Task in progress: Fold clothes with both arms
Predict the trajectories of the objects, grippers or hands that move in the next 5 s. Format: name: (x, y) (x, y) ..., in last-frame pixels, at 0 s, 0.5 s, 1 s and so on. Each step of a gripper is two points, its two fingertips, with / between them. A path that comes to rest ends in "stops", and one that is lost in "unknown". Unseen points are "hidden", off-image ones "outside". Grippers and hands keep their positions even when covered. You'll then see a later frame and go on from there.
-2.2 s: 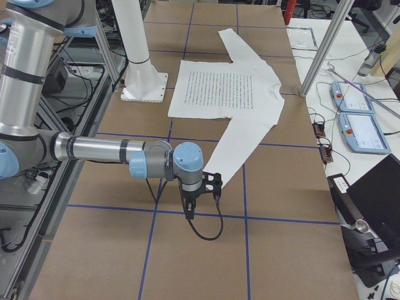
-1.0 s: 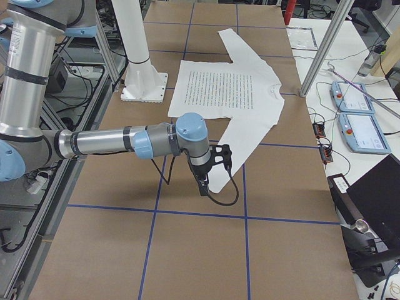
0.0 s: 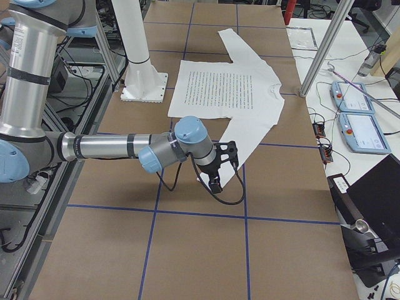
white long-sleeved printed shirt: (233, 97) (233, 97) (233, 97) (233, 97) (233, 97) (233, 97) (233, 97) (233, 96) (232, 94) (232, 91) (230, 89)
robot's right gripper: (218, 169)/(220, 190) (224, 173)/(225, 192) (224, 175)/(224, 192) (221, 180)/(222, 194) (217, 183)/(218, 195) (215, 185)/(216, 196) (217, 187)/(217, 188) (223, 177)/(223, 177) (239, 138)/(239, 138) (251, 93)/(251, 93) (253, 63)/(253, 63)

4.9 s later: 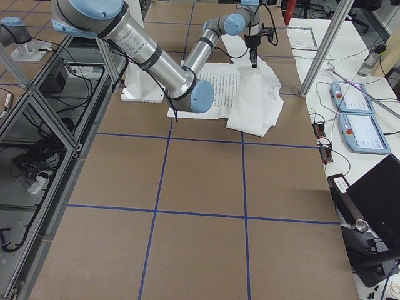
robot's left gripper: outside outside outside outside outside outside (226, 2)/(220, 7) (227, 17)/(220, 23) (226, 26)/(218, 31) (225, 29)/(217, 34) (223, 31)/(218, 35)
robot's right gripper: (254, 66)/(254, 66) (248, 55)/(248, 55) (248, 46)/(247, 50) (254, 40)/(251, 49) (268, 53)/(268, 64) (268, 85)/(272, 98) (255, 125)/(261, 141) (240, 155)/(246, 173) (235, 161)/(240, 180) stops

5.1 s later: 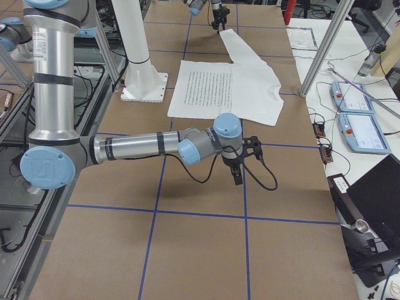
robot's left gripper: (223, 31)/(218, 35) (221, 33)/(220, 33) (225, 29)/(225, 29) (242, 19)/(242, 19) (259, 16)/(259, 16) (261, 35)/(261, 35) (245, 70)/(245, 70) (230, 92)/(230, 92) (227, 87)/(223, 91) (236, 58)/(230, 64) (235, 39)/(228, 45)
robot's right gripper: (233, 163)/(238, 182) (233, 163)/(238, 182) (233, 163)/(238, 182) (232, 164)/(237, 183) (232, 164)/(237, 183) (232, 165)/(237, 183) (231, 166)/(236, 185) (231, 166)/(236, 185) (235, 158)/(241, 177) (247, 129)/(252, 145) (243, 100)/(246, 112)

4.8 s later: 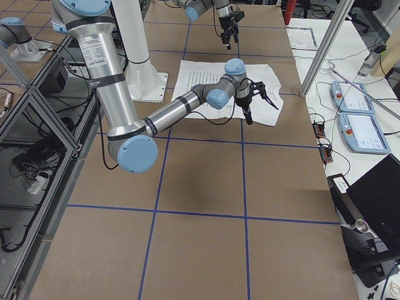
robot's left gripper: (236, 45)/(230, 51) (236, 34)/(228, 40) (236, 33)/(228, 39) (235, 33)/(228, 39) (235, 33)/(228, 39) (235, 33)/(228, 40) (235, 33)/(228, 40) (233, 33)/(227, 38) (217, 38)/(213, 42) (197, 50)/(195, 54) (188, 57)/(186, 62)
robot's right gripper: (246, 112)/(250, 125) (239, 91)/(241, 101) (233, 91)/(236, 98) (228, 97)/(232, 102) (229, 101)/(233, 105) (232, 106)/(237, 110) (239, 116)/(243, 120) (229, 93)/(232, 102) (207, 85)/(207, 97) (190, 92)/(188, 104) (187, 92)/(185, 105)

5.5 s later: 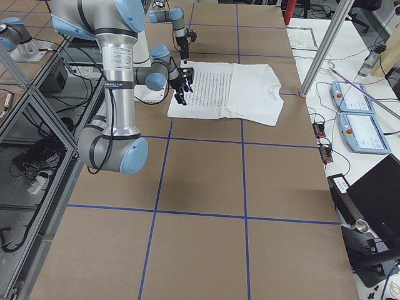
robot's right gripper: (187, 93)/(185, 105) (187, 93)/(185, 105) (187, 93)/(185, 106) (186, 94)/(185, 106) (186, 95)/(184, 107) (182, 94)/(179, 106) (176, 102)/(172, 113) (173, 107)/(169, 116) (172, 109)/(169, 117) stops

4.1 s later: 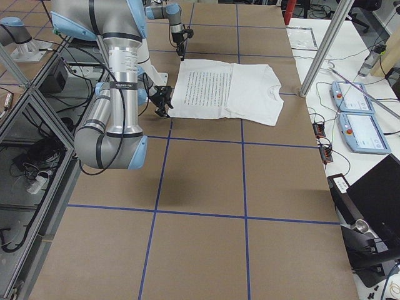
white long-sleeved printed shirt: (226, 91) (226, 91) (226, 91) (226, 91) (225, 89) (223, 85) (222, 82) (229, 83) (235, 85) (236, 88) (238, 90)
robot's left gripper: (183, 62)/(183, 62) (183, 62)/(183, 62) (183, 62)/(183, 62) (183, 61)/(183, 62) (181, 56)/(181, 57) (176, 34)/(176, 34) (189, 26)/(188, 26) (217, 23)/(216, 23) (238, 31)/(238, 31) (253, 47)/(253, 48) (251, 57)/(251, 58)
robot's right gripper: (172, 109)/(169, 117) (172, 110)/(169, 116) (171, 111)/(169, 117) (171, 113)/(170, 115) (173, 106)/(173, 107) (170, 86)/(170, 86) (183, 76)/(183, 76) (210, 75)/(210, 76) (237, 79)/(236, 79) (253, 89)/(253, 89) (258, 101)/(258, 102)

